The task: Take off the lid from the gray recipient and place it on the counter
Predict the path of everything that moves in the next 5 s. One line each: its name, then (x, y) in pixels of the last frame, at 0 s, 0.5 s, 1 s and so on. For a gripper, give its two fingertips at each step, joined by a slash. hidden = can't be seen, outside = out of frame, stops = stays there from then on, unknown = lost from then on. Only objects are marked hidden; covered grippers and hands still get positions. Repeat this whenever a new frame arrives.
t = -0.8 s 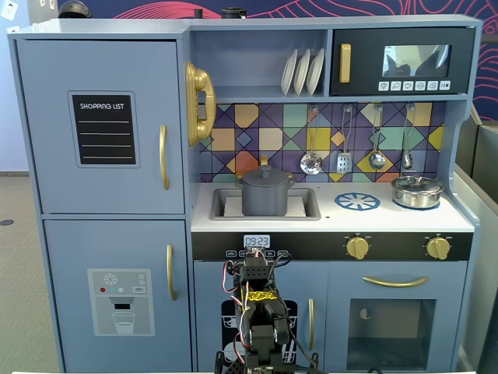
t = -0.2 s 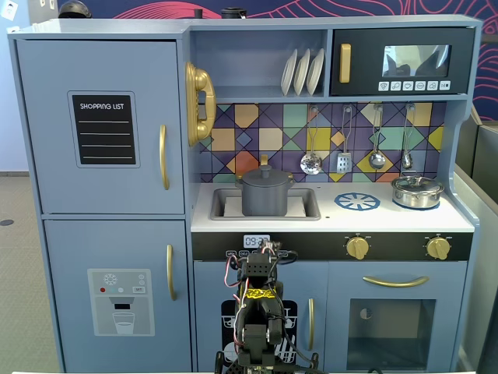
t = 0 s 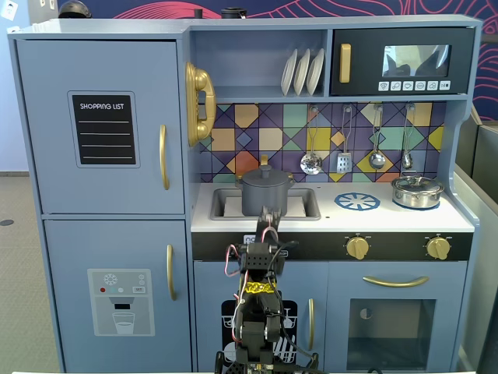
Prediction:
gray pot lid: (265, 176) (265, 176) (265, 176) (265, 176) (265, 176) (265, 176) (271, 171) (318, 171) (348, 188) (349, 203) (345, 212)
black robot gripper: (265, 207)/(279, 210) (259, 183)/(274, 184) (258, 173)/(277, 174) (259, 171)/(279, 172) (260, 170)/(276, 171) (261, 169)/(273, 170) (267, 164)/(276, 164) (313, 164)/(322, 165) (344, 180)/(353, 183) (344, 195)/(354, 197) (341, 205)/(351, 207)

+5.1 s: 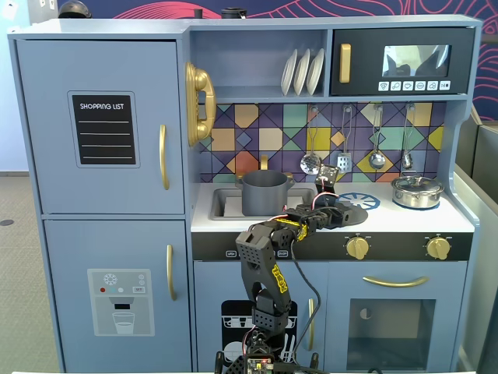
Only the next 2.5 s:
black robot gripper: (340, 206)/(350, 209) (340, 201)/(356, 203) (307, 197)/(325, 199) (267, 219)/(280, 220) (256, 256)/(263, 256) (255, 262)/(260, 262)

